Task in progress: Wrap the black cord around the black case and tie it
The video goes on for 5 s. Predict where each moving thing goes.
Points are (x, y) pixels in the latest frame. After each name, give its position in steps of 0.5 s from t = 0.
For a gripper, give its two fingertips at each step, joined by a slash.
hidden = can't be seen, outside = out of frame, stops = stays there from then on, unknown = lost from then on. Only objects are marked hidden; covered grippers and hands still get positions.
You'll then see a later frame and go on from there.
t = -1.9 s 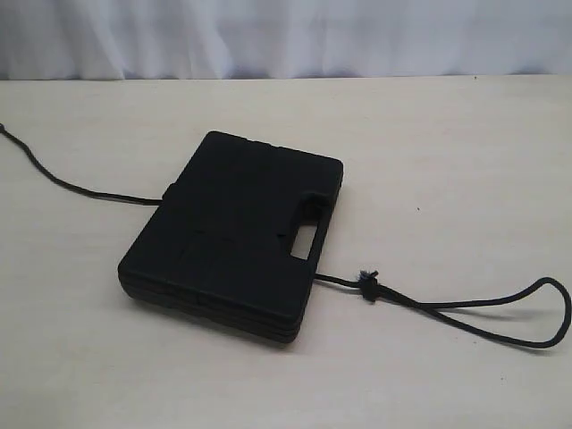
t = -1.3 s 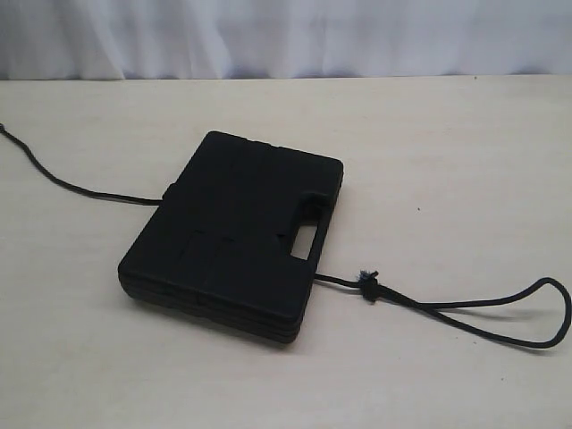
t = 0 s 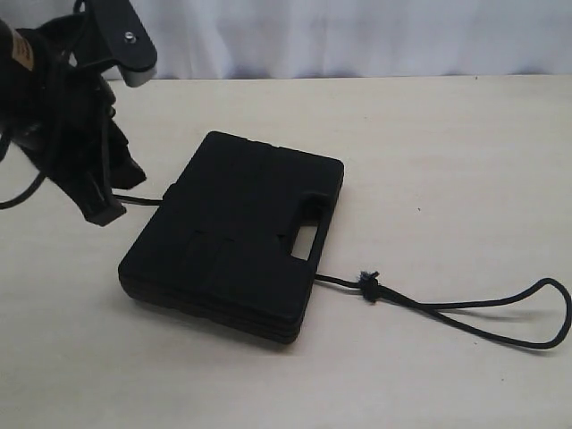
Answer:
black plastic case: (234, 234) (234, 234) (234, 234) (234, 234) (237, 237) (238, 229) (238, 210) (243, 199) (261, 218) (272, 236) (271, 238)
black cord with loop: (333, 275) (333, 275) (333, 275) (333, 275) (339, 275) (347, 277) (356, 275) (363, 275) stops
robot's left gripper: (119, 147)/(137, 186) (101, 159)/(119, 216) (101, 163)/(119, 220) (116, 185)/(130, 242) (170, 195)/(175, 255) (170, 204)/(170, 265) (163, 202)/(157, 265) (162, 274)/(147, 338) (194, 298)/(186, 361) (233, 325)/(237, 346) (191, 294)/(206, 357)
robot's right gripper: outside (511, 125)/(547, 145) (382, 224)/(423, 229) (310, 232)/(349, 237) (309, 234)/(333, 241) (309, 203)/(324, 209) (301, 153)/(316, 164) (291, 120)/(305, 131) (289, 119)/(302, 129) (295, 114)/(298, 117) (319, 145)/(333, 151)

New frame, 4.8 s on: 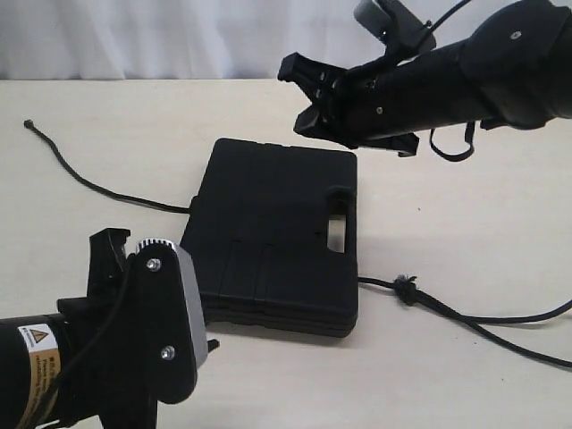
black plastic case: (271, 238) (271, 238) (271, 238) (269, 235) (264, 226) (255, 213) (246, 199) (241, 191) stops
robot's left gripper: (213, 319)/(218, 342) (185, 272)/(212, 381) (202, 265)/(222, 377) (223, 292)/(227, 400) (234, 290)/(231, 398) (214, 254)/(224, 354) (195, 231)/(212, 322) (195, 191)/(225, 274) (205, 193)/(236, 269) stops
robot's right gripper: (299, 126)/(302, 128) (329, 182)/(378, 189) (327, 225)/(373, 231) (335, 233)/(346, 236) (321, 196)/(337, 204) (284, 172)/(300, 184) (273, 160)/(287, 175) (266, 153)/(278, 171) (266, 150)/(278, 168) (266, 150)/(279, 167) (255, 156)/(289, 182)

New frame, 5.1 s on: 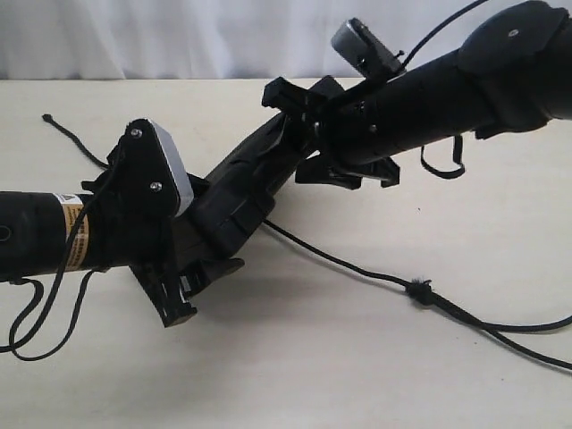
black cord with loop: (374, 273) (374, 273) (374, 273) (374, 273) (374, 273) (333, 253) (327, 251) (330, 251) (330, 251) (321, 251) (308, 252)
robot's right gripper: (256, 149)/(296, 174) (370, 180)/(414, 178) (471, 292)/(490, 249) (512, 346)/(519, 295) (475, 336)/(482, 318) (400, 286)/(404, 285) (374, 239)/(408, 245) (429, 226)/(460, 199) (432, 264)/(401, 230) (431, 273)/(393, 250) (409, 275)/(405, 272)

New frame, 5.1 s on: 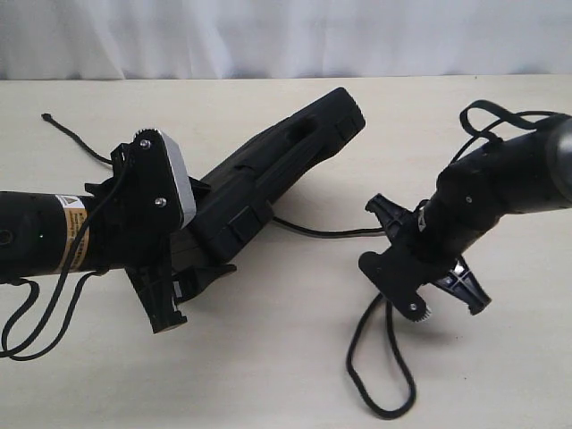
black plastic case: (251, 189) (250, 187) (248, 185) (246, 182) (246, 182) (246, 182) (253, 181) (255, 189) (258, 198) (260, 206) (260, 206)
black cord with loop: (305, 252) (285, 231) (270, 213) (278, 207) (278, 197) (259, 183) (245, 171) stops
robot's left gripper: (207, 196)/(230, 268) (205, 193)/(230, 265) (204, 193)/(230, 264) (203, 192)/(231, 261) (203, 192)/(231, 261) (206, 191)/(234, 261) (217, 191)/(245, 258) (219, 195)/(244, 264) (219, 193)/(242, 285) (229, 165)/(262, 267) (112, 62)/(197, 76)
robot's right gripper: (400, 277)/(396, 273) (374, 318)/(373, 313) (385, 265)/(387, 262) (396, 260)/(399, 258) (392, 246)/(395, 245) (346, 240)/(350, 239) (315, 212)/(318, 212) stops

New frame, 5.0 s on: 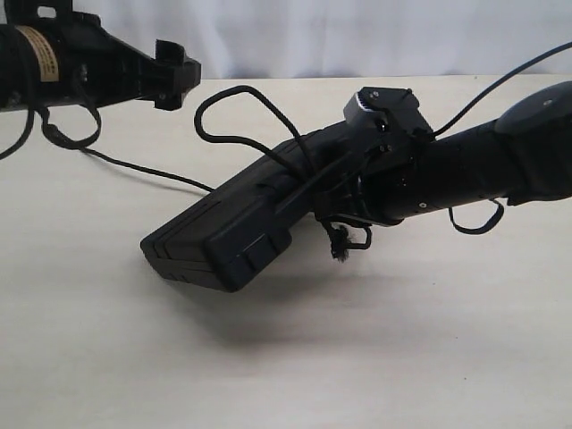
black plastic case: (260, 206) (260, 207) (258, 208) (257, 208) (264, 221) (274, 244) (277, 249) stops
black cord with loop: (245, 172) (245, 173) (244, 174) (244, 174) (241, 176) (236, 178) (236, 168) (233, 162) (230, 161) (227, 158) (225, 156)
robot's left gripper: (112, 62)/(197, 76) outside/(269, 15) (191, 49)/(233, 24) (205, 99)/(231, 78) (254, 122)/(255, 121) (256, 118)/(256, 117) (265, 100)/(266, 100) (251, 78)/(251, 78) (239, 81)/(258, 81) (175, 42)/(195, 39) (59, 47)/(89, 38)
robot's right gripper: (317, 211)/(321, 210) (318, 212)/(322, 211) (317, 214)/(321, 214) (317, 215)/(320, 214) (309, 217)/(327, 213) (343, 225)/(387, 213) (343, 202)/(377, 176) (296, 206)/(327, 172) (284, 174)/(290, 169) (285, 155)/(289, 152) (284, 160)/(288, 157)

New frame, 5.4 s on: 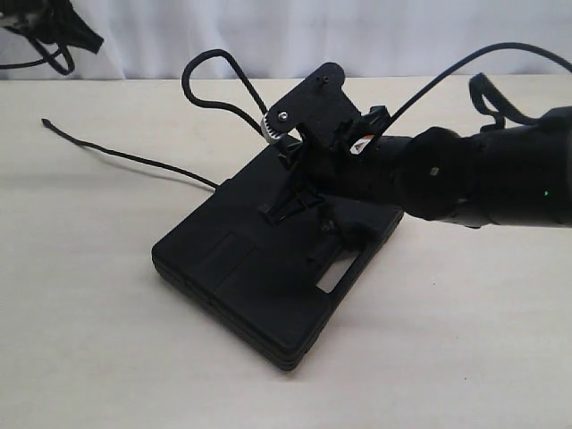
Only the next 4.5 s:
black cord with loop: (225, 156) (224, 161) (224, 161) (225, 160) (226, 160) (226, 159) (247, 158) (269, 158) (282, 158) (291, 158)
robot's left gripper: outside/(46, 18) (100, 152)/(118, 150) (97, 144)/(115, 136) (97, 148)/(112, 138) (107, 156)/(120, 145) (114, 152)/(115, 151) (103, 113)/(104, 113) (182, 121)/(183, 122) (204, 122)/(205, 123) (249, 120)/(249, 121)
robot's right gripper: (284, 159)/(288, 156) (283, 168)/(287, 165) (283, 168)/(286, 165) (283, 168)/(286, 165) (283, 164)/(287, 161) (284, 164)/(287, 160) (286, 156)/(290, 153) (348, 170)/(351, 168) (357, 169)/(360, 168) (342, 189)/(344, 188)

